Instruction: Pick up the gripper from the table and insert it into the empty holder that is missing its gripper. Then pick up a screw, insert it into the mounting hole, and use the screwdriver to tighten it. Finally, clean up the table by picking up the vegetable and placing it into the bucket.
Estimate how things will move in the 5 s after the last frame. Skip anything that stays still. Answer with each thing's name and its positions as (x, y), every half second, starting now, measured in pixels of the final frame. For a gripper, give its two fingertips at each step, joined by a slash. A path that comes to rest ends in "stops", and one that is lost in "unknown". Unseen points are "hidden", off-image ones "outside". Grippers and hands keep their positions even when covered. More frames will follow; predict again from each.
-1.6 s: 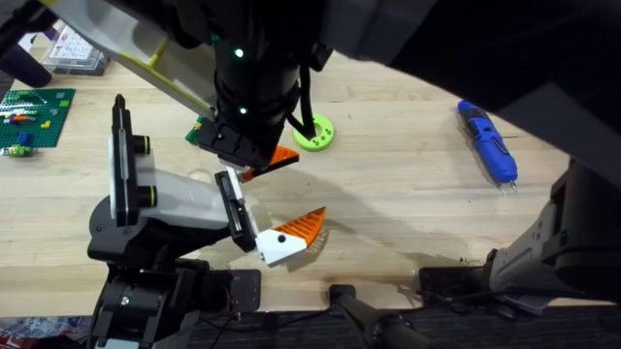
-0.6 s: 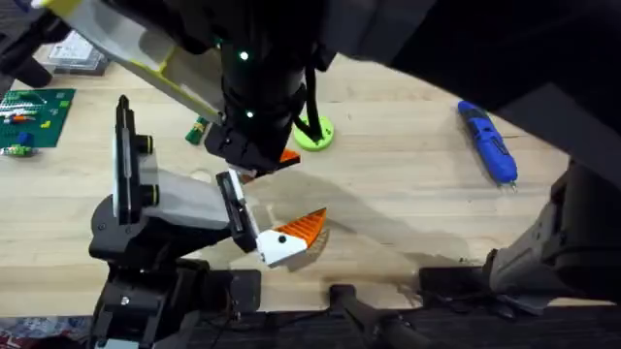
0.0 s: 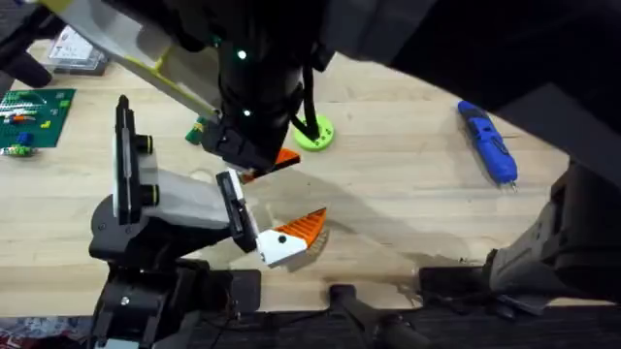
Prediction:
robot's left gripper: (301, 161)/(326, 210) (301, 161)/(326, 210) (301, 161)/(326, 210) (302, 161)/(326, 210) (301, 162)/(326, 210) (301, 162)/(325, 209) (301, 161)/(325, 209) (313, 184)/(313, 184) stops
robot's right gripper: (250, 155)/(250, 155) (253, 157)/(253, 157) (252, 157)/(252, 157) (251, 159)/(251, 159) (251, 162)/(251, 161) (246, 176)/(272, 124) (224, 183)/(253, 123) (232, 185)/(262, 125) (279, 132)/(319, 84) (370, 134)/(420, 103) (448, 152)/(501, 140)

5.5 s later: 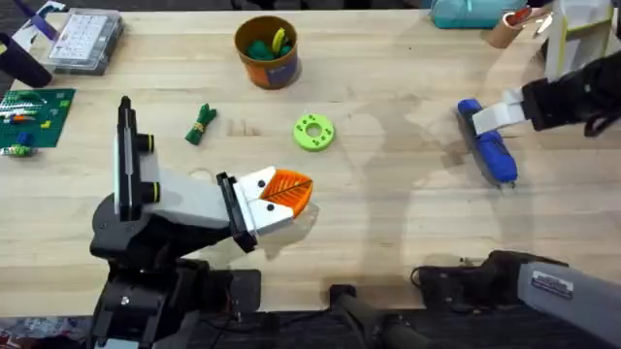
blue electric screwdriver: (488, 143) (488, 143) (488, 143) (491, 141) (496, 137) (500, 134) (525, 77) (551, 19) hidden hidden (285, 5)
robot's right gripper: (481, 127)/(534, 117) (468, 117)/(511, 100) (452, 138)/(486, 123) (459, 139)/(493, 127) (478, 129)/(478, 129) (488, 123)/(488, 123) (520, 53)/(520, 53) outside outside outside outside

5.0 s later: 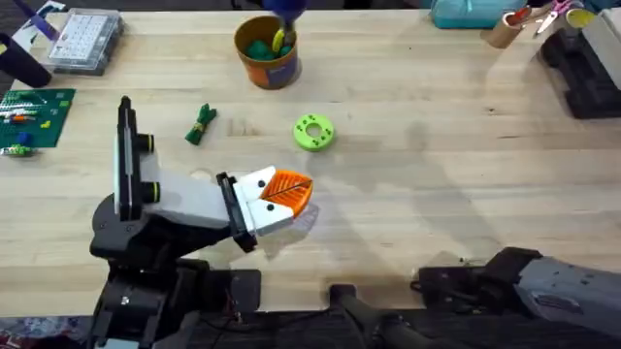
blue electric screwdriver: (285, 5) (236, 15) (219, 21) (208, 35) (209, 60) (207, 68) (210, 78) (213, 86) (212, 90) (213, 89) (217, 87)
robot's right gripper: outside outside outside outside (156, 27)/(156, 27) (171, 58)/(171, 58) (188, 84)/(188, 84) (193, 92)/(193, 92) (191, 95)/(191, 95) (194, 93)/(194, 93) (197, 92)/(197, 92)

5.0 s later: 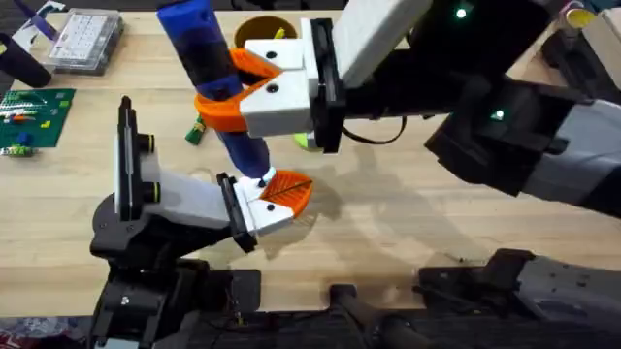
blue electric screwdriver: (217, 87) (217, 87) (218, 91) (213, 65) (209, 40) (233, 28) (302, 37) (349, 59) (357, 59) stops
robot's right gripper: (197, 92)/(197, 92) (197, 94)/(197, 94) (198, 98)/(198, 98) (198, 99)/(198, 99) (160, 9)/(160, 9) outside (297, 38)/(297, 38) (344, 61)/(344, 61) (352, 71)/(351, 29) stops

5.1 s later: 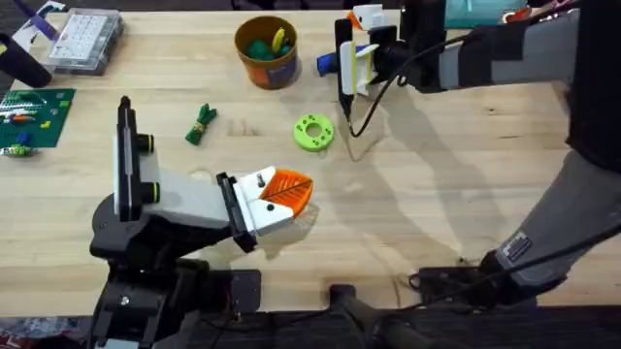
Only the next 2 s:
small black screw: (260, 180) (246, 165) (232, 149) hidden hidden

